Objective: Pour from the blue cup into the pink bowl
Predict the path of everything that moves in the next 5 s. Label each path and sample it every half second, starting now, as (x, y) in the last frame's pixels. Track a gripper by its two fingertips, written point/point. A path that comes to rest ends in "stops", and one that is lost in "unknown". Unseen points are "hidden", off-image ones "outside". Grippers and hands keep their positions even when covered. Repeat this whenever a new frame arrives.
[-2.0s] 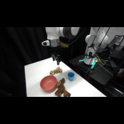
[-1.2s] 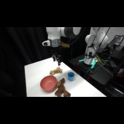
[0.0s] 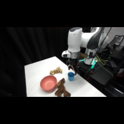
blue plastic cup: (71, 76) (71, 76) (70, 76) (70, 77) (70, 76) (67, 74) (61, 70) (55, 71) (49, 82) (50, 78) (50, 73)
gripper: (69, 70)/(75, 75) (71, 72)/(77, 77) (70, 74)/(75, 80) (69, 74)/(72, 80) (70, 78)/(71, 80) (70, 77)/(70, 77) (64, 68)/(64, 69) (56, 73)/(56, 73) (51, 83)/(51, 84) (50, 77)/(50, 77) (52, 73)/(52, 73)

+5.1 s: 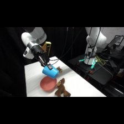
blue plastic cup: (50, 72) (48, 65) (43, 65) (47, 65) (55, 68) (62, 69) (66, 71) (67, 73) (67, 76) stops
gripper: (52, 70)/(52, 69) (49, 63)/(49, 62) (44, 64)/(45, 64) (49, 65)/(49, 65) (57, 70)/(57, 70) (64, 70)/(64, 70) (67, 72)/(67, 73) (68, 75)/(69, 76) (68, 78)/(68, 78) (67, 78)/(68, 81) (66, 74)/(69, 80)

